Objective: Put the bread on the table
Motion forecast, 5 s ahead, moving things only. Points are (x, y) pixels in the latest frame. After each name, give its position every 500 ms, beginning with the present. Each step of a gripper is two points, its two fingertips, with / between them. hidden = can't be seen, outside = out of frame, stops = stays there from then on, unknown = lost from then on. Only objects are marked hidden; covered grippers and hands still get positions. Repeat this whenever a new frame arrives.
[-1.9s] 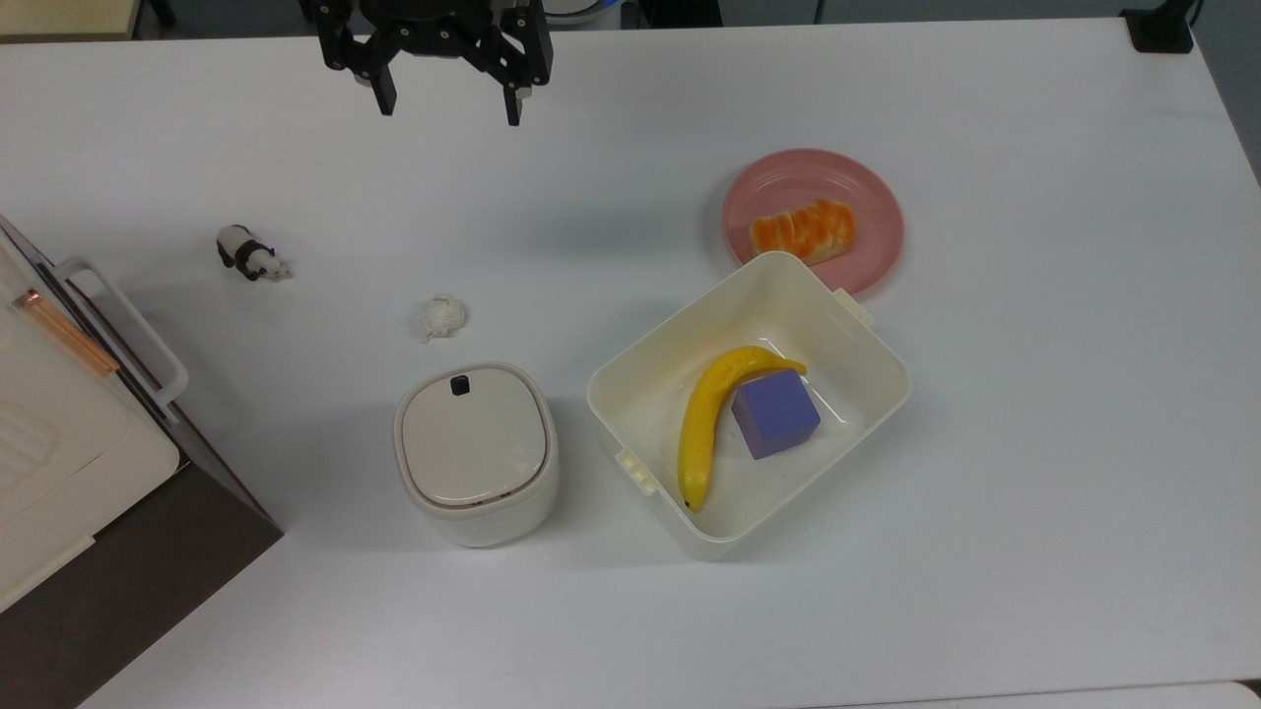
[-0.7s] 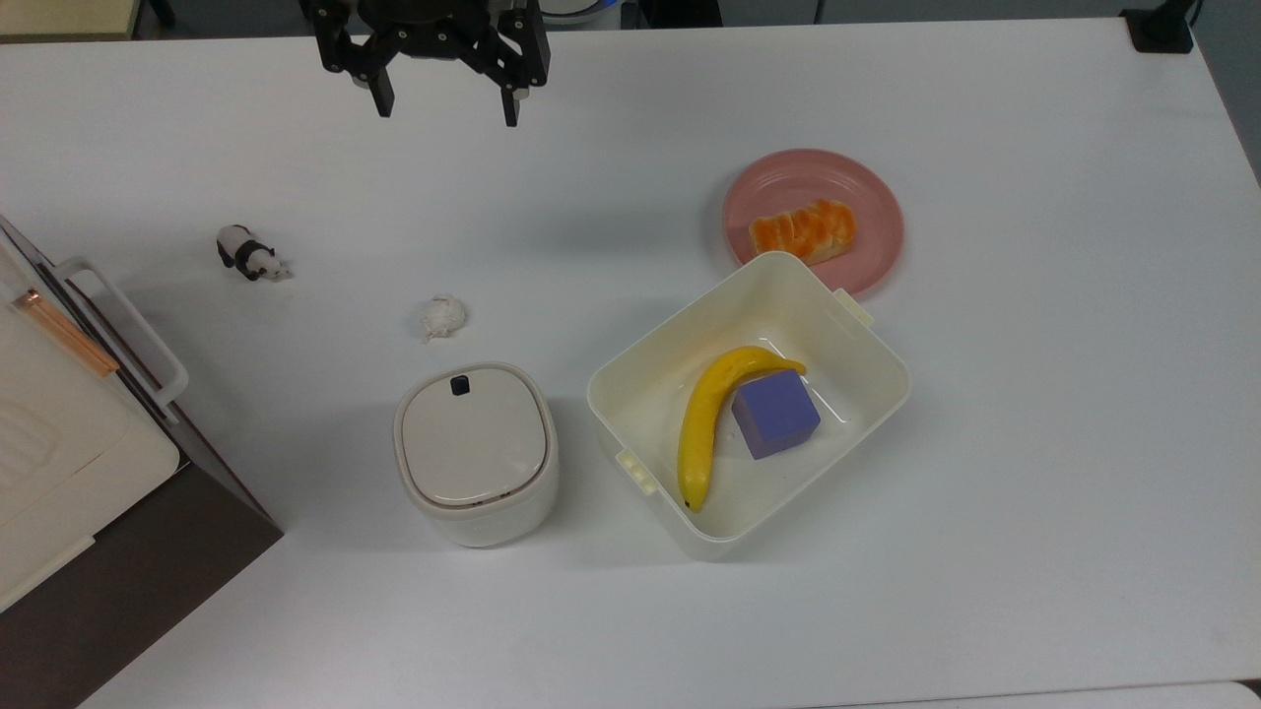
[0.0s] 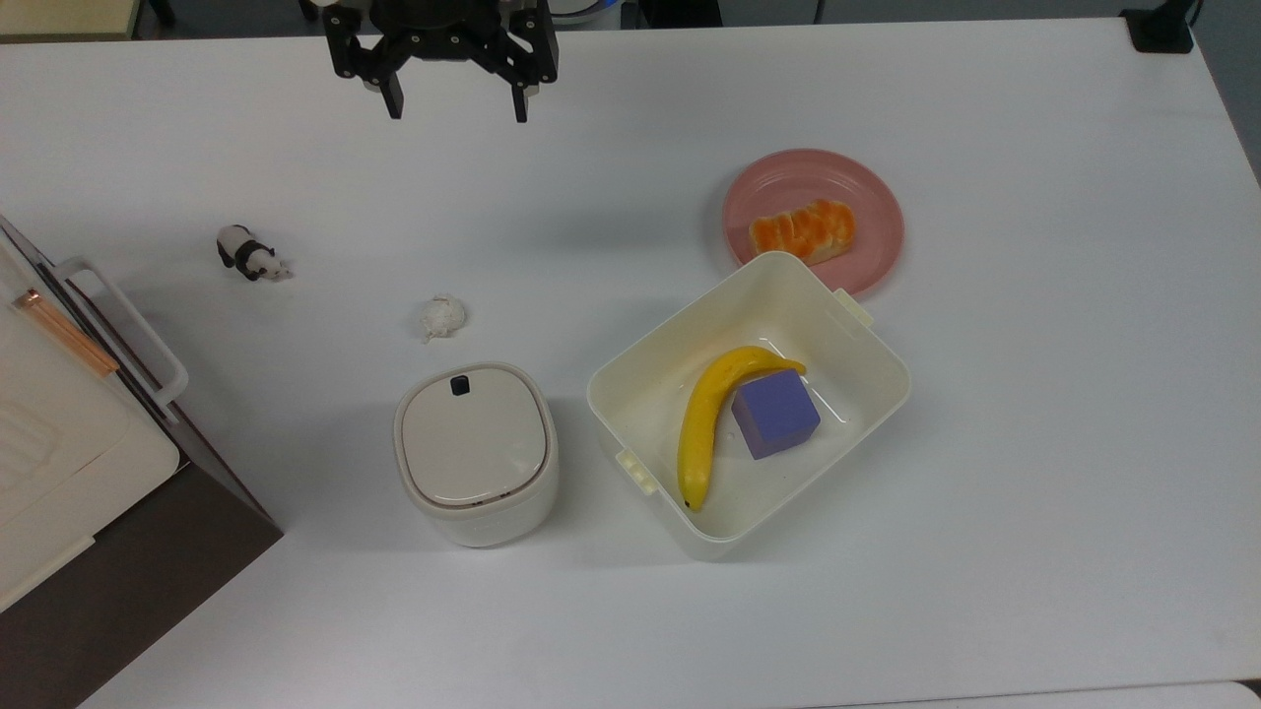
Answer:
gripper: (403, 110)/(517, 115) (412, 114)/(525, 118) (424, 119)/(536, 122) (524, 147)/(627, 160) (635, 114)/(727, 138) (689, 135)/(770, 171) (743, 188)/(812, 230) (771, 198)/(839, 240) (778, 200)/(841, 238) (782, 217)/(821, 241) (790, 232)/(800, 238)

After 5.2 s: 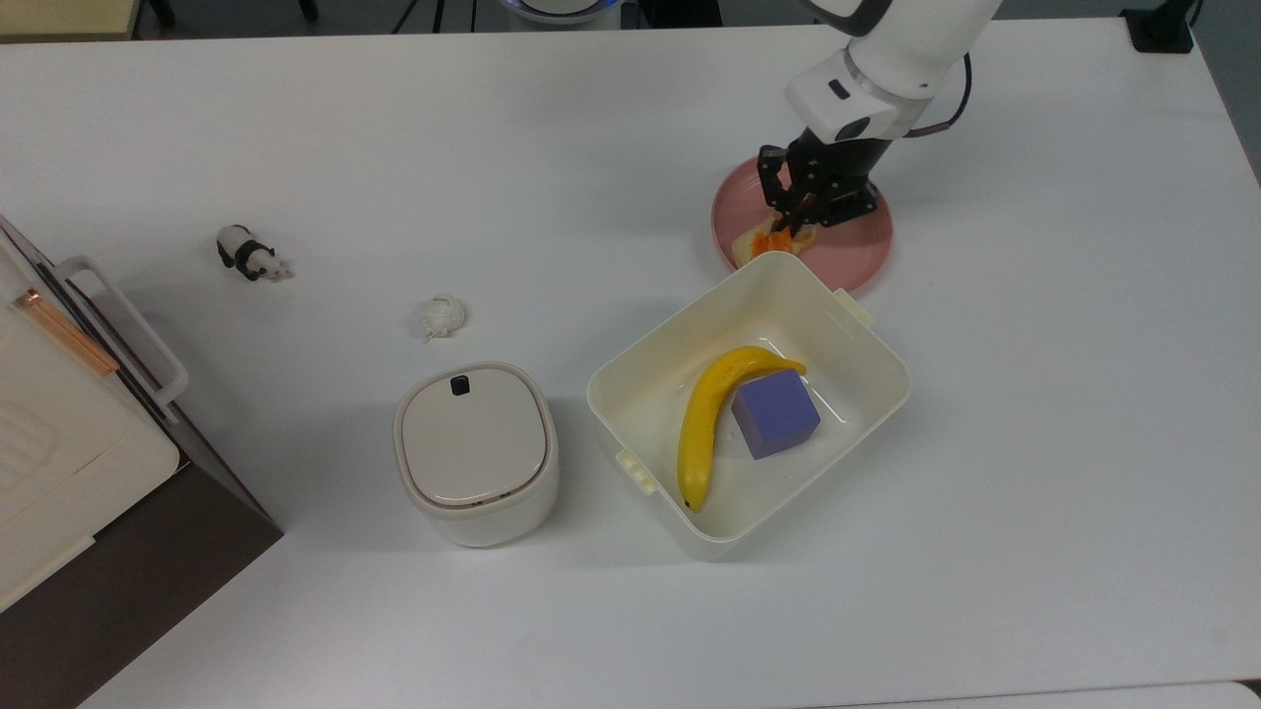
golden bread roll: (780, 232) (718, 204) (613, 223) (562, 249) (591, 252) stops
gripper: (776, 233)/(784, 236) (735, 182)/(742, 182) (590, 212)/(599, 212) (544, 245)/(552, 245) (583, 239)/(592, 239) (561, 236)/(618, 236) (513, 217)/(602, 227) (440, 173)/(544, 187) (392, 155)/(502, 172) (362, 116)/(474, 136) (379, 114)/(492, 132)

